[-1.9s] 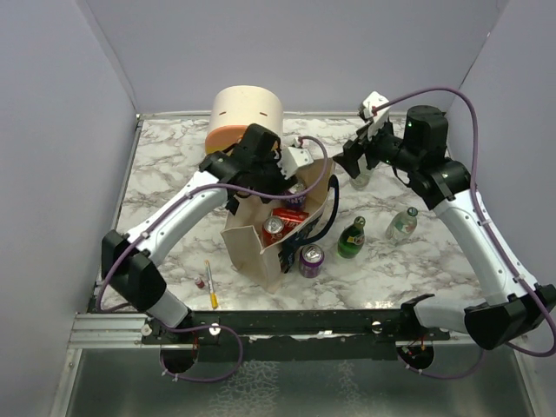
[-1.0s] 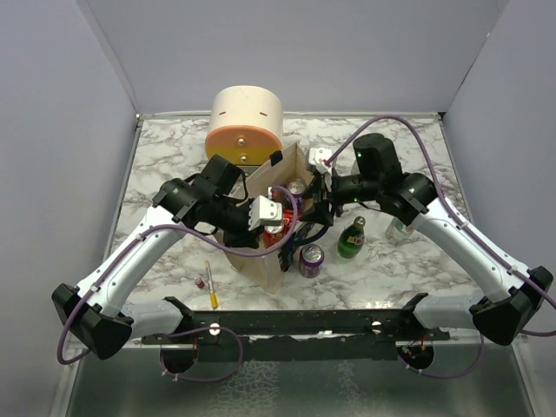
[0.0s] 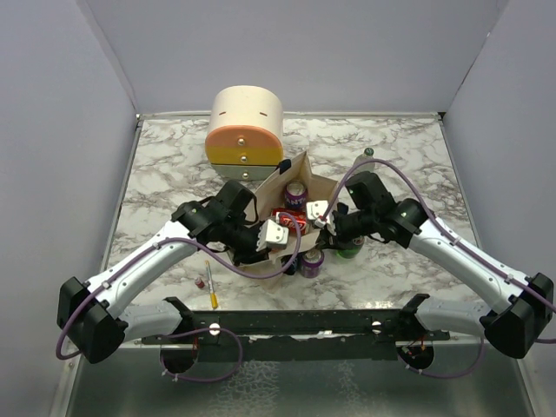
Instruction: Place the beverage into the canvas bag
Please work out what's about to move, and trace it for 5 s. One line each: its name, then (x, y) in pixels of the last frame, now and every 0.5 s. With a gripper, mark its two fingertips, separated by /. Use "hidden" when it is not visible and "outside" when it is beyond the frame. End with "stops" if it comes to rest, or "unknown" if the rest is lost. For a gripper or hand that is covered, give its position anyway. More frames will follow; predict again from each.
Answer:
robot's left gripper: (269, 264)/(269, 265) (270, 266)/(270, 267) (274, 244)/(274, 247) (275, 224)/(275, 230) (273, 226)/(273, 228) (271, 240)/(271, 240) (271, 239)/(271, 240) (270, 236)/(270, 237) (271, 233)/(272, 234) stops
robot's right gripper: (317, 246)/(317, 243) (318, 250)/(318, 248) (314, 238)/(314, 232) (300, 199)/(304, 180) (274, 189)/(281, 168) (296, 214)/(301, 193) (305, 230)/(311, 207) (301, 234)/(308, 209) (296, 234)/(303, 209) (292, 233)/(300, 212) (292, 233)/(299, 215)

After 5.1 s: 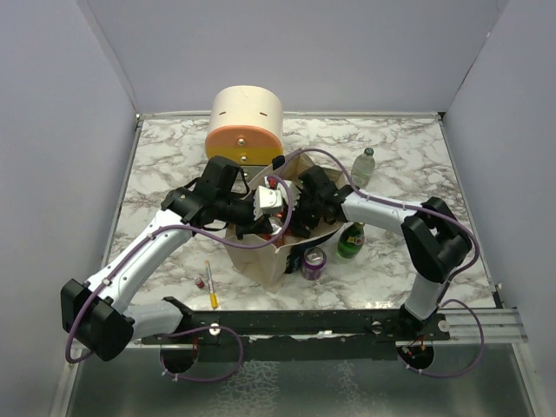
red Coca-Cola can: (289, 221) (287, 212) (287, 199) (289, 175) (288, 147) (282, 136) (278, 135) (279, 135) (281, 136) (286, 143) (300, 167)
robot's left gripper: (273, 230)/(273, 231) (270, 219)/(270, 220) (266, 190)/(267, 192) (253, 147)/(271, 165) (251, 127)/(267, 132) (253, 126)/(266, 124) (264, 125)/(272, 124) (266, 124)/(274, 124) (268, 122)/(276, 122) (267, 121)/(277, 127) (296, 146)/(304, 164)
robot's right gripper: (293, 233)/(300, 216) (293, 223)/(301, 205) (294, 216)/(303, 197) (295, 193)/(306, 172) (286, 160)/(300, 138) (280, 158)/(293, 136) (273, 154)/(286, 131) (275, 153)/(289, 131) (287, 163)/(309, 130) (322, 153)/(351, 125) (348, 152)/(378, 132)

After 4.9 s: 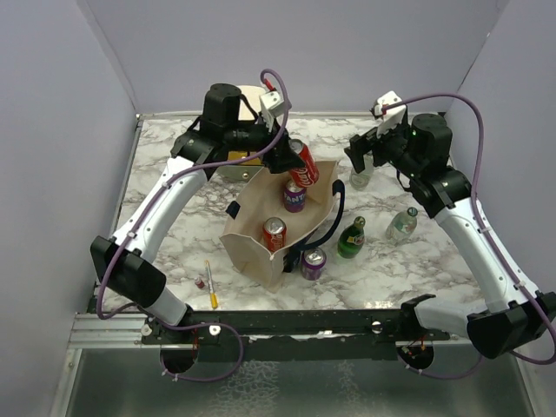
red Coca-Cola can: (301, 163) (299, 179) (298, 196) (301, 208) (300, 215) stops
robot's left gripper: (294, 144)/(304, 160) (300, 160)/(304, 181) (304, 180)/(300, 203) (310, 196)/(301, 216) (308, 201)/(297, 220) (307, 204)/(296, 222) (307, 205)/(296, 223) (306, 208)/(294, 225) (306, 209)/(294, 225) (309, 204)/(293, 227) (310, 200)/(295, 225)

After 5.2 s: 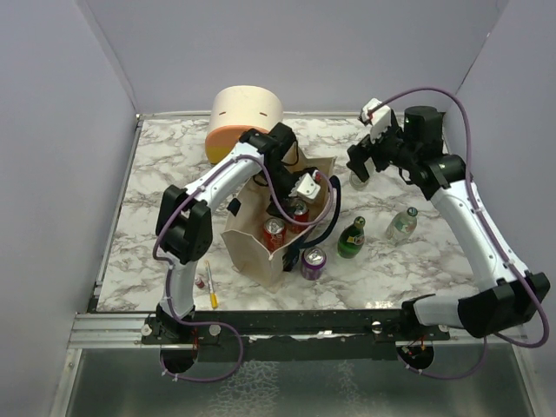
green glass bottle: (351, 239) (351, 239) (351, 239) (351, 239) (357, 231) (366, 178) (340, 149) (309, 157) (289, 169) (277, 181) (276, 190)
robot's left gripper: (309, 198)/(294, 223) (303, 176)/(292, 208) (285, 136)/(290, 170) (270, 128)/(283, 157) (257, 122)/(274, 149) (257, 136)/(274, 153) (255, 151)/(271, 164) (251, 156)/(266, 168) (248, 150)/(264, 160) (234, 136)/(250, 141) (232, 134)/(248, 139)
robot's right gripper: (348, 164)/(372, 139) (354, 209)/(368, 182) (356, 238)/(364, 218) (351, 232)/(356, 220) (356, 224)/(360, 217) (369, 159)/(376, 151) (348, 114)/(355, 106) (293, 140)/(297, 131) (274, 156)/(276, 147) (265, 163)/(266, 155) (263, 176)/(264, 168)

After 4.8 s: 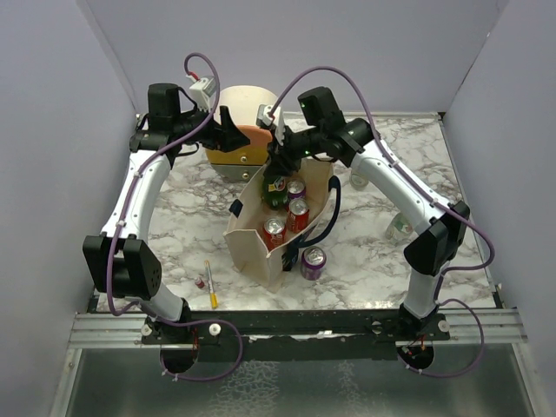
green glass bottle: (275, 189) (276, 194) (278, 199) (279, 204) (280, 207) stops
robot's left gripper: (232, 135)/(248, 139) (232, 134)/(248, 140) (232, 134)/(248, 140) (233, 134)/(249, 140) (235, 135)/(250, 140) (244, 141)/(257, 147) (244, 151)/(257, 159) (251, 176)/(259, 179) (258, 178)/(258, 178) (257, 183)/(257, 183) (261, 190)/(261, 191)
robot's right gripper: (263, 173)/(264, 165) (264, 182)/(265, 174) (269, 194)/(270, 186) (269, 197)/(270, 189) (268, 201)/(269, 193) (270, 205)/(270, 197) (272, 207)/(272, 197) (272, 206)/(272, 197) (272, 205)/(272, 197) (272, 205)/(272, 197) (273, 213)/(274, 195)

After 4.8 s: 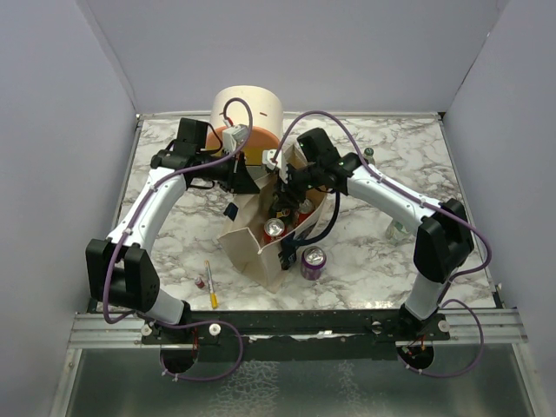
clear glass bottle: (401, 226) (401, 226) (401, 226) (401, 226) (401, 226) (401, 226) (401, 226) (401, 226) (400, 221) (400, 203) (400, 165)
robot's left gripper: (259, 190)/(260, 190) (260, 189)/(261, 190) (260, 186)/(261, 186) (257, 172)/(264, 178) (254, 163)/(265, 173) (254, 161)/(266, 172) (254, 161)/(266, 172) (255, 160)/(267, 171) (245, 149)/(263, 163) (236, 127)/(257, 141) (234, 120)/(256, 135)
robot's right gripper: (272, 208)/(273, 197) (271, 213)/(273, 191) (270, 196)/(275, 170) (338, 142)/(358, 122) (395, 187)/(422, 177) (398, 223)/(421, 213) (401, 219)/(414, 214) (405, 216)/(413, 213) (405, 210)/(412, 206) (407, 193)/(415, 189) (410, 154)/(417, 148)

